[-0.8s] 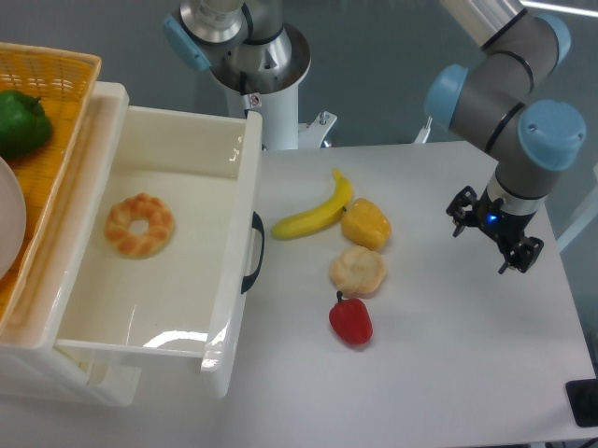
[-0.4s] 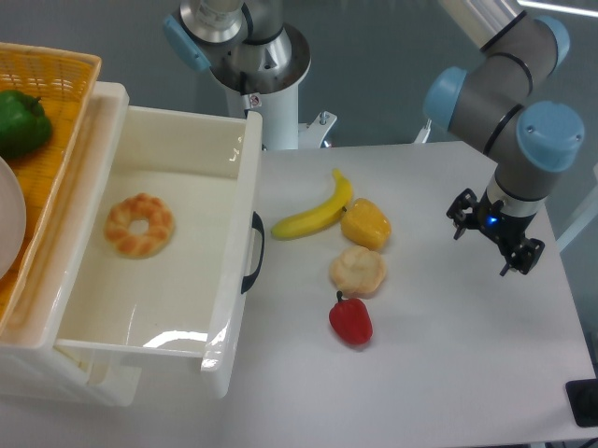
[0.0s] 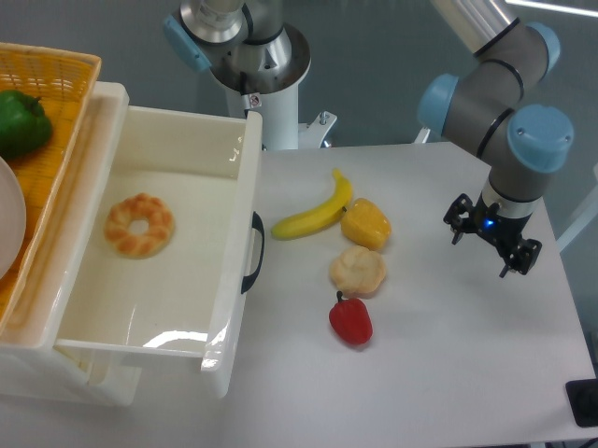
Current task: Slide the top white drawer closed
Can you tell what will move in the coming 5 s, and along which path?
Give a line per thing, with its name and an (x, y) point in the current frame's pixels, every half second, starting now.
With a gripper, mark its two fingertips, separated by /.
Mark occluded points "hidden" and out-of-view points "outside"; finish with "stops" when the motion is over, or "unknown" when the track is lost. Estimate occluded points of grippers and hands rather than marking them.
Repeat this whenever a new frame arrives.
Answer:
white drawer with black handle: (159, 245) (159, 245) (159, 245) (159, 245) (159, 245) (159, 245) (159, 245) (156, 243) (149, 241) (138, 240) (123, 238)
twisted donut: (139, 225) (139, 225) (139, 225) (139, 225) (139, 225) (139, 225) (139, 225) (137, 224) (130, 223) (120, 222) (106, 220)
gripper: (500, 272)/(457, 242) (502, 262)/(454, 239) (460, 281)/(416, 271) (390, 298)/(382, 297) (313, 279)/(313, 279) (265, 270)/(265, 270) (274, 266)/(274, 266) (260, 262)/(258, 261) (257, 260)/(256, 259) (245, 258)/(244, 257) (226, 257)/(225, 256)

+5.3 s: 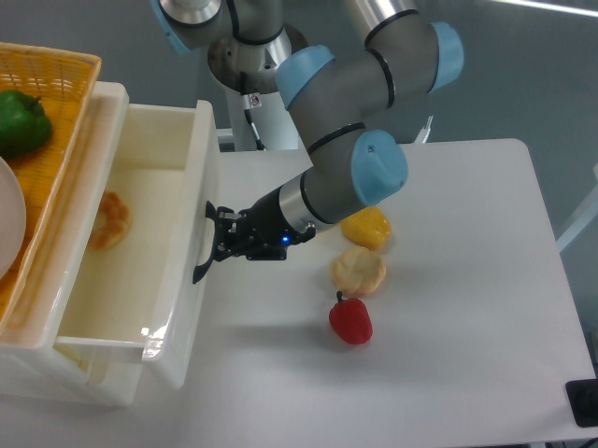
white drawer with black handle: (113, 236) (93, 234) (73, 232) (53, 231) (39, 229) (35, 229) stops
twisted donut: (96, 219) (79, 217) hidden hidden hidden hidden hidden hidden hidden hidden hidden
yellow wicker basket: (34, 159) (34, 159) (34, 159) (34, 159) (30, 156) (27, 154) (24, 153) stops
green bell pepper: (21, 124) (21, 124) (21, 124) (21, 124) (16, 123) (13, 122) (10, 122) stops
gripper: (217, 255)/(215, 254) (195, 250)/(193, 249) (179, 248)/(176, 247) (157, 245)/(154, 243) (143, 242)/(140, 240) (140, 242)/(136, 240) (137, 242)/(133, 240) (154, 248)/(126, 232) (250, 270)/(201, 247) (376, 283)/(325, 267) (463, 266)/(409, 248)

